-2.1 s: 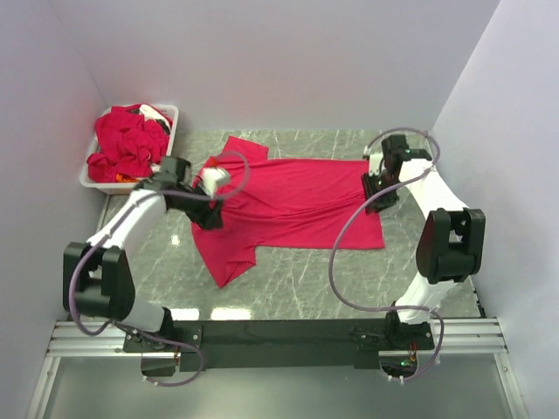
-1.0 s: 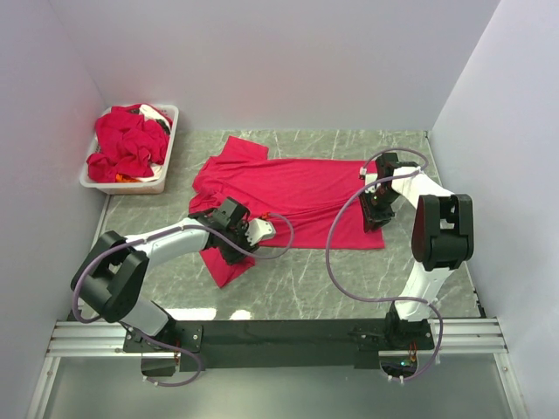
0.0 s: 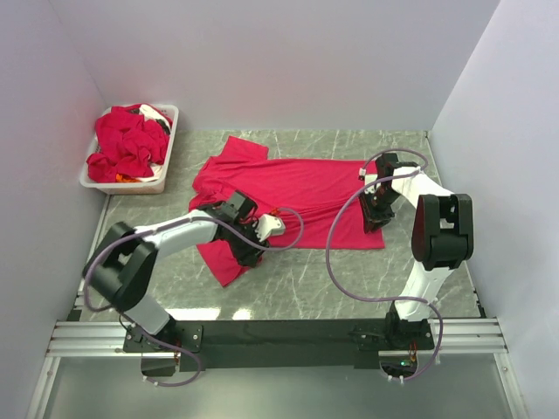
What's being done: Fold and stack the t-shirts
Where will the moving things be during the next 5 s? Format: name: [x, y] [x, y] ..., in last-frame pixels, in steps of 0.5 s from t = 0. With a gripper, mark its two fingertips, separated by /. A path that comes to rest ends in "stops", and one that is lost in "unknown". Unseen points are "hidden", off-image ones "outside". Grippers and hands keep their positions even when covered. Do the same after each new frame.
red t-shirt: [279, 207] [279, 207] [280, 212] [280, 215] [281, 219] [282, 223] stops
robot's left gripper: [252, 255]/[256, 265] [230, 246]/[235, 254] [219, 265]/[223, 274] [213, 275]/[216, 287] [207, 250]/[213, 259] [202, 278]/[206, 288] [202, 241]/[209, 250] [195, 255]/[202, 262] [207, 151]/[220, 158] [211, 150]/[225, 152] [208, 147]/[223, 150]
robot's right gripper: [366, 232]/[371, 231] [369, 231]/[372, 231] [374, 243]/[377, 242] [381, 253]/[385, 251] [377, 250]/[380, 249] [383, 264]/[387, 263] [378, 242]/[382, 241] [376, 251]/[379, 249] [380, 165]/[385, 165] [372, 164]/[382, 164] [369, 157]/[381, 159]

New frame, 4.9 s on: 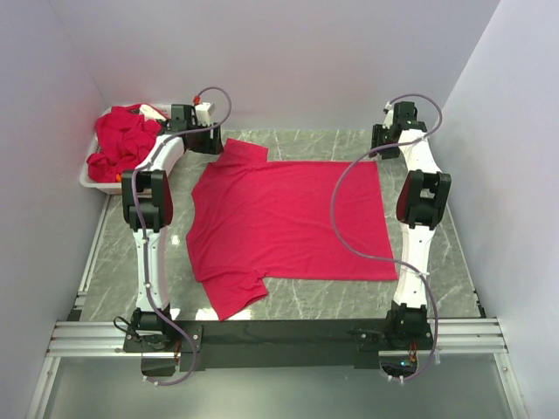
robot's left gripper: [208, 148]/[223, 151] [208, 149]/[224, 151] [209, 141]/[226, 143] [220, 144]/[236, 147] [224, 143]/[240, 148] [207, 141]/[223, 144] [231, 141]/[245, 147] [225, 141]/[239, 146] [219, 135]/[233, 139] [224, 142]/[235, 146] [230, 146]/[230, 146]
robot's right gripper: [370, 156]/[381, 157] [366, 165]/[377, 166] [369, 166]/[369, 166] stops

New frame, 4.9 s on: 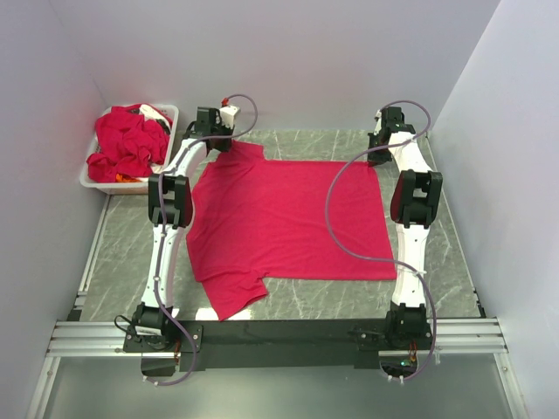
red t-shirt: [282, 224] [280, 221] [281, 217] [282, 222] [283, 226] [285, 232] [284, 234] stops
robot's left gripper: [231, 146]/[231, 146] [223, 136]/[223, 136] [221, 127]/[221, 127] [215, 140]/[215, 140] [211, 158]/[211, 158] [219, 181]/[219, 181] [216, 199]/[216, 199] [218, 204]/[218, 204] [219, 214]/[219, 214] [219, 218]/[228, 220] [238, 206]/[249, 211]
robot's right gripper: [369, 166]/[369, 166] [366, 165]/[366, 165] [369, 155]/[369, 155] [372, 151]/[372, 151] [372, 156]/[372, 156] [372, 158]/[372, 158] [371, 168]/[371, 168] [372, 168]/[372, 168] [371, 182]/[371, 182] [375, 193]/[382, 191] [362, 176]/[370, 173]

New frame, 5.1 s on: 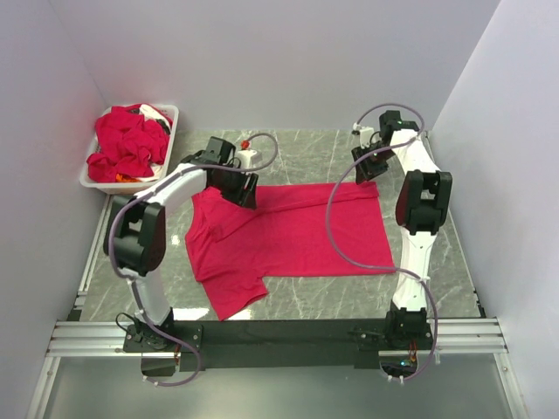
robot's left gripper: [245, 203]/[256, 208] [255, 206]/[265, 211] [256, 206]/[266, 211] [256, 205]/[266, 210] [256, 205]/[266, 210] [261, 200]/[271, 206] [271, 199]/[280, 205] [270, 199]/[279, 205] [272, 201]/[279, 206] [279, 209]/[283, 212] [272, 220]/[277, 225]
robot's right gripper: [357, 183]/[366, 180] [362, 190]/[369, 187] [366, 185]/[373, 182] [370, 186]/[372, 186] [375, 192]/[375, 192] [370, 191]/[377, 189] [369, 187]/[376, 185] [372, 190]/[372, 190] [375, 204]/[375, 204] [378, 198]/[381, 197] [361, 197]/[364, 196]

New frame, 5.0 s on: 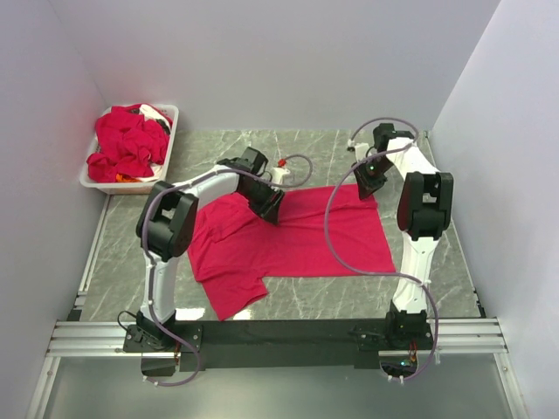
red t-shirt: [283, 239] [282, 238] [281, 237] [278, 233] [275, 227] [275, 227] [278, 223] [285, 217] stops
robot's left gripper: [271, 218]/[277, 224] [217, 191]/[225, 193] [211, 203]/[219, 203] [207, 191]/[214, 190] [209, 184]/[217, 182] [204, 179]/[216, 178] [205, 188]/[217, 186] [210, 190]/[218, 188] [202, 179]/[215, 180] [200, 224]/[208, 232] [202, 236]/[205, 249]
robot's right gripper: [361, 199]/[363, 198] [375, 205]/[378, 204] [368, 182]/[370, 181] [367, 181]/[367, 181] [368, 176]/[369, 175] [361, 191]/[361, 191] [365, 189]/[365, 189] [365, 176]/[368, 175] [367, 175]/[382, 170] [377, 255]/[384, 247] [382, 249]/[386, 244]

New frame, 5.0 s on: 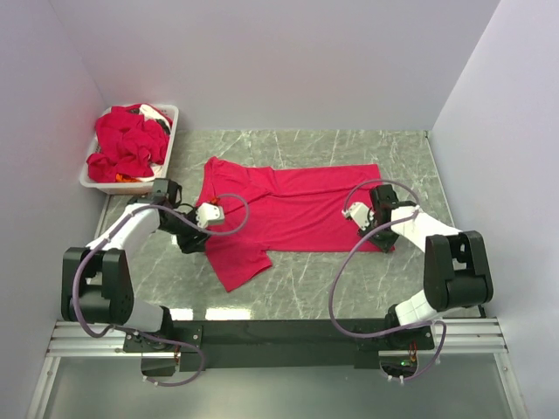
robot's left gripper: [204, 236]/[206, 250] [213, 251]/[213, 258] [206, 265]/[206, 265] [205, 241]/[205, 241] [209, 214]/[209, 214] [208, 208]/[208, 208] [195, 205]/[203, 214] [194, 225]/[205, 232] [194, 229]/[205, 235] [197, 231]/[204, 235] [199, 233]/[201, 234]
robot's right gripper: [383, 250]/[386, 246] [386, 247]/[386, 247] [387, 248]/[387, 248] [389, 221]/[389, 221] [381, 201]/[381, 201] [378, 192]/[378, 192] [385, 190]/[392, 185] [383, 210]/[391, 208] [378, 217]/[385, 217] [377, 218]/[382, 218] [377, 212]/[382, 212]

